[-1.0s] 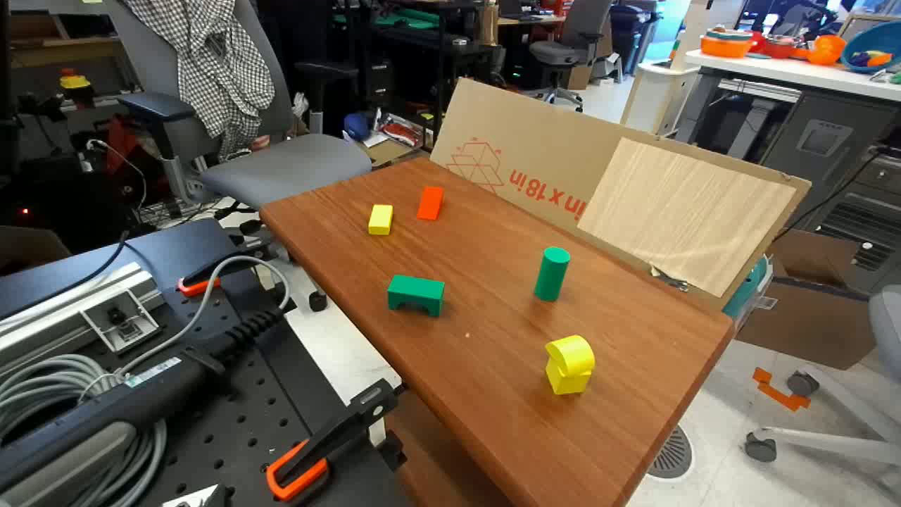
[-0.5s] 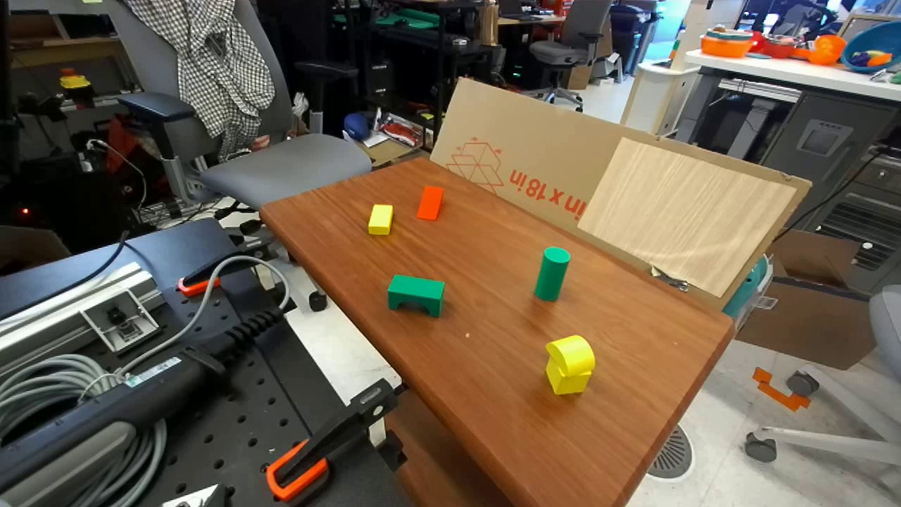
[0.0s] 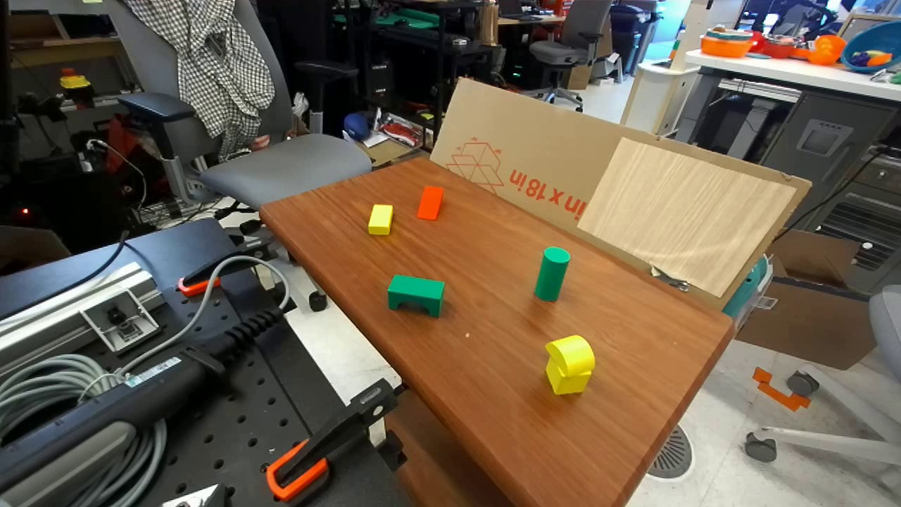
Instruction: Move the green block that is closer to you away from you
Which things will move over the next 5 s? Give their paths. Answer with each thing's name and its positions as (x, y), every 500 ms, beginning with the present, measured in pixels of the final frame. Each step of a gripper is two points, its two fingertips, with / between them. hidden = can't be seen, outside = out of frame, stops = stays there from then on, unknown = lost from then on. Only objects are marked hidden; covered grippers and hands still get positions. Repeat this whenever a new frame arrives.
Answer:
green arch block: (417, 294) (417, 294) (417, 294) (417, 294) (417, 294) (417, 294) (417, 294) (417, 294) (419, 294) (428, 290) (444, 281)
gripper: outside outside (409, 234)/(325, 195) (466, 332)/(366, 310) (494, 330)/(401, 337) (503, 285)/(428, 314) (472, 276)/(416, 318) (429, 267)/(397, 312) (411, 279)/(406, 307) (426, 287)/(427, 301) (441, 281)/(435, 296)

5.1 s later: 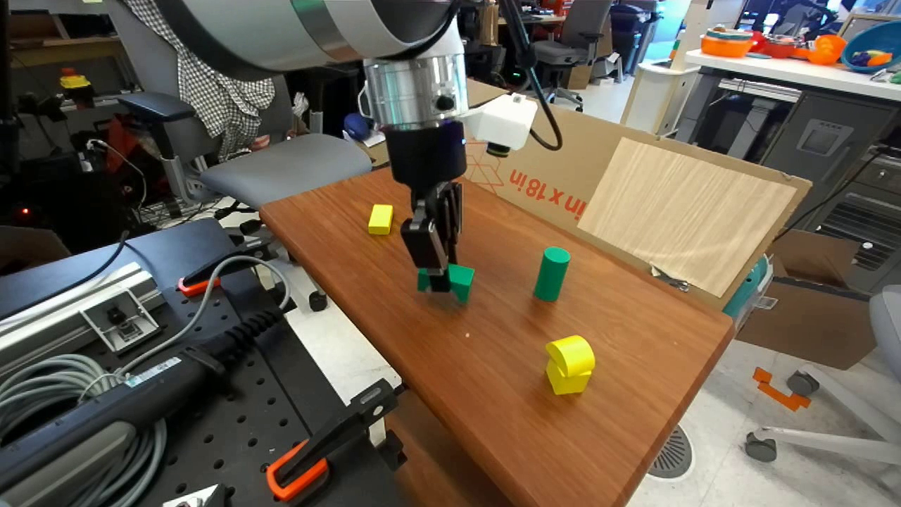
green arch block: (446, 280) (490, 242) (492, 245) (485, 247) (479, 243) stops
gripper: (448, 276)/(441, 290) (498, 234)/(492, 245) (502, 244)/(494, 252) (482, 242)/(470, 247) (494, 236)/(470, 245) (499, 224)/(456, 232) (503, 225)/(431, 219) (446, 247)/(348, 220) (355, 225)/(278, 175) (369, 145)/(314, 93) (439, 96)/(387, 63)

